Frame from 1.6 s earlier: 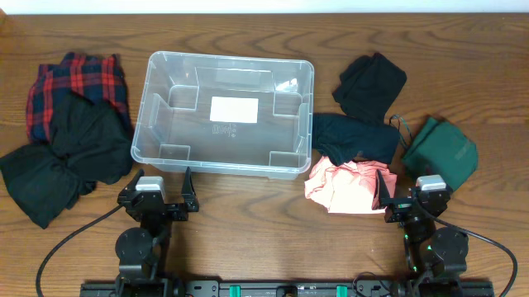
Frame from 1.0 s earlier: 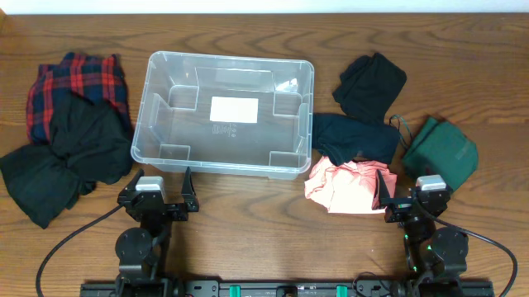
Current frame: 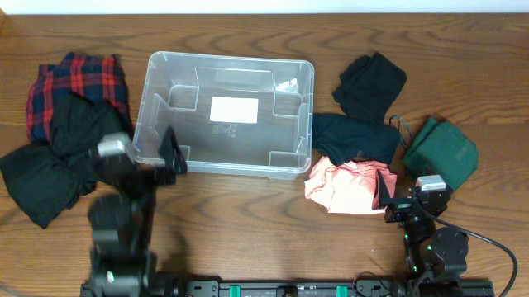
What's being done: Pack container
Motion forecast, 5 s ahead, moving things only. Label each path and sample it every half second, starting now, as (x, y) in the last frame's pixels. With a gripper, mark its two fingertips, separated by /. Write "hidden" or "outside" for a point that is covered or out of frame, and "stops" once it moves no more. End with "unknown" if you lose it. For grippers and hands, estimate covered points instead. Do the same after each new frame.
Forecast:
large black bundled garment: (67, 158) (67, 158) (67, 158) (67, 158) (67, 158) (70, 156) (52, 130) (20, 89) (107, 56) (179, 52) (200, 75)
robot's left gripper: (124, 128)/(170, 120) (128, 47)/(172, 37) (14, 166)/(43, 125) (4, 244)/(22, 198) (7, 233)/(20, 196) (19, 191)/(30, 166) (43, 169)/(43, 168) outside (89, 18)/(90, 17) (146, 27)/(146, 25) (192, 42)/(192, 40)

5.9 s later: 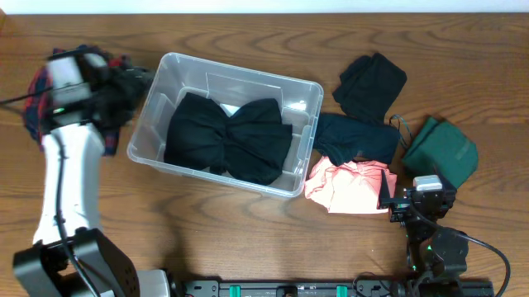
red and navy plaid garment: (79, 101) (79, 101) (79, 101) (82, 94) (84, 87) (89, 84) (70, 56) (223, 63) (246, 137) (207, 121) (207, 120)
robot's left gripper: (126, 98)/(140, 73) (0, 154)/(11, 115) (47, 167)/(47, 136) (73, 135)/(75, 107) (77, 126)/(77, 124) (71, 105)/(71, 104) (21, 31)/(21, 31) (200, 44)/(200, 44) (209, 127)/(210, 126) (159, 106)/(160, 106) (152, 100)/(177, 88)

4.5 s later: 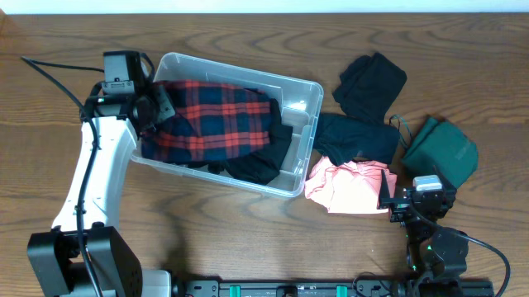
clear plastic bin: (226, 125) (226, 123) (226, 122) (226, 120) (226, 120) (226, 120) (226, 120) (226, 120) (226, 118) (229, 96) (226, 97)
large black bundled garment: (229, 139) (229, 137) (230, 136) (230, 135) (230, 135) (230, 135) (230, 135) (230, 135) (231, 133) (228, 104) (224, 104)
red and navy plaid garment: (207, 121) (207, 120) (206, 120) (205, 119) (207, 118) (207, 117) (207, 117) (207, 117) (207, 116) (208, 101) (203, 101)
robot's left gripper: (159, 106)/(160, 106) (152, 100)/(177, 88) (178, 112)/(195, 105) (180, 112)/(199, 104) (188, 83)/(217, 75) (217, 120)/(238, 116) (142, 85)/(179, 71) (122, 101)/(155, 95) (146, 109)/(153, 108) (142, 113)/(155, 110) (129, 114)/(146, 111)

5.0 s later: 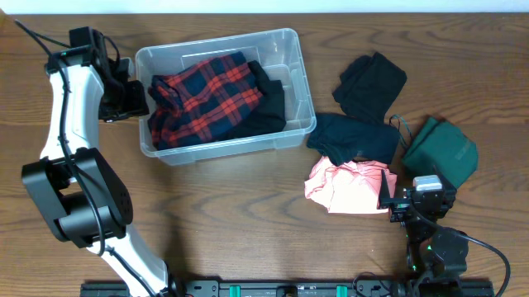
green folded garment: (441, 158) (441, 158) (441, 158) (441, 158) (441, 158) (441, 158) (441, 158) (441, 158) (441, 158) (437, 156) (432, 152)
robot's left gripper: (129, 114)/(146, 111) (66, 69)/(103, 59) outside/(37, 72) outside/(34, 73) stops
robot's right gripper: (383, 170)/(430, 166) (383, 170)/(430, 166) (383, 170)/(430, 166) (383, 170)/(430, 166) (383, 170)/(430, 166) (385, 165)/(432, 162) (386, 153)/(427, 158) (378, 116)/(415, 126) (473, 148)/(495, 183) (458, 165)/(474, 192) (448, 156)/(458, 172)

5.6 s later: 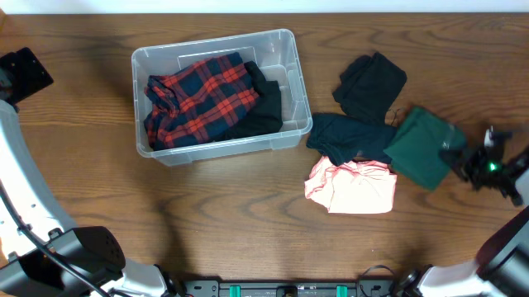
green folded garment: (426, 147) (362, 117) (298, 87) (249, 65) (260, 72) (269, 70) stops
small black folded garment: (369, 87) (369, 87) (369, 87) (369, 87) (369, 87) (369, 87) (369, 87) (369, 87) (367, 87) (359, 83) (269, 38)
robot's right gripper: (441, 151)/(441, 151) (397, 38)/(397, 38) (272, 62)/(272, 62) (259, 55)/(260, 55) (279, 75)/(279, 75) (268, 66)/(293, 65) (349, 21)/(378, 26) (420, 51)/(450, 73) (372, 83)/(391, 99) (373, 80)/(375, 81) (282, 40)/(284, 40)

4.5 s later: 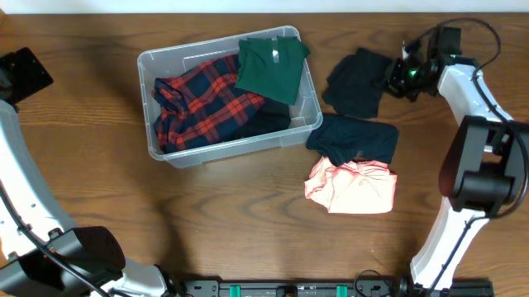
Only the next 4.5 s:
small black folded garment: (359, 83) (269, 38) (273, 94) (277, 97) stops
dark navy folded garment: (353, 139) (353, 139) (353, 139) (353, 139) (353, 139) (353, 139) (347, 139) (350, 119) (276, 35) (207, 96)
robot's right gripper: (373, 80)/(375, 81) (282, 40)/(284, 40) (285, 88)/(287, 88) (282, 91)/(301, 87) (393, 63)/(430, 74) (387, 129)/(410, 146) (364, 130)/(378, 138) (370, 101)/(370, 101) (307, 22)/(308, 22) (232, 86)/(233, 86)

